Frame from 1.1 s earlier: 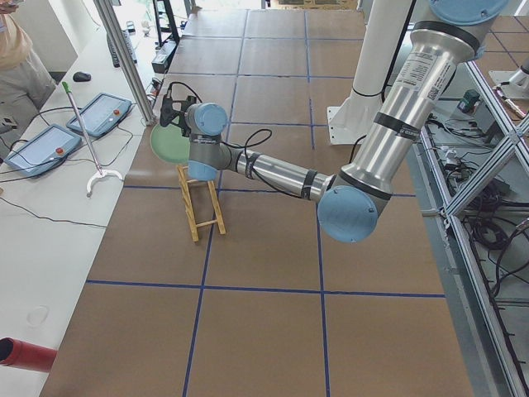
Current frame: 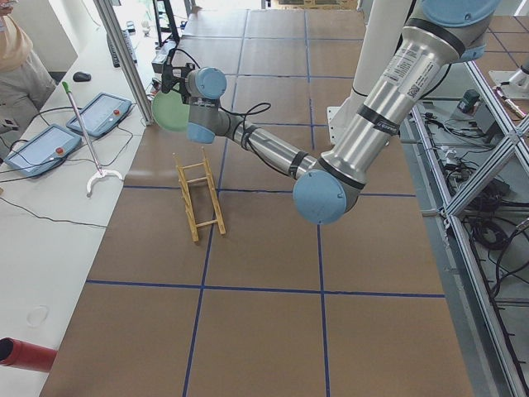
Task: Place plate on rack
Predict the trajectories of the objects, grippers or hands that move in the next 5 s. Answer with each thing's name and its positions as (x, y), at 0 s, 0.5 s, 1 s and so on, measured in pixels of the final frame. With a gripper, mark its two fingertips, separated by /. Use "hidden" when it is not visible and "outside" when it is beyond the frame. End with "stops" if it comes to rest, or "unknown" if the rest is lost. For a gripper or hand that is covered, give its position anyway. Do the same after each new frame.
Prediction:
light green plate: (179, 109) (174, 118) (176, 127) (179, 135) (182, 141) (186, 146) (187, 151) (188, 153) stops
robot's left gripper: (182, 86)/(182, 85) (178, 98)/(178, 97) (180, 101)/(180, 100) (183, 110)/(183, 110) (189, 116)/(189, 115) (188, 123)/(188, 122) (187, 128)/(187, 127) (187, 130)/(187, 129) (187, 133)/(187, 126) (186, 137)/(186, 114) (181, 141)/(182, 115)

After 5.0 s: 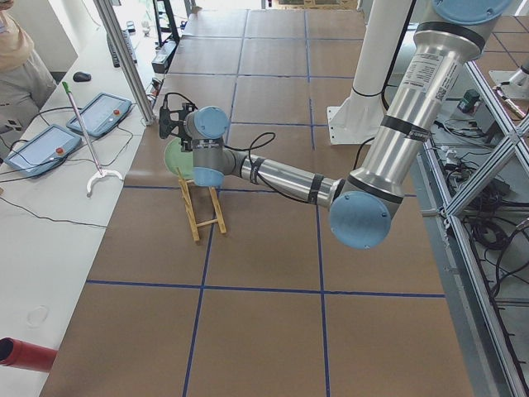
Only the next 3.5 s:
robot's left gripper: (181, 143)/(182, 117) (190, 202)/(198, 177) (181, 255)/(194, 229) (191, 283)/(205, 255) (222, 297)/(231, 267) (223, 296)/(230, 265) (212, 281)/(217, 251) (206, 281)/(213, 251)

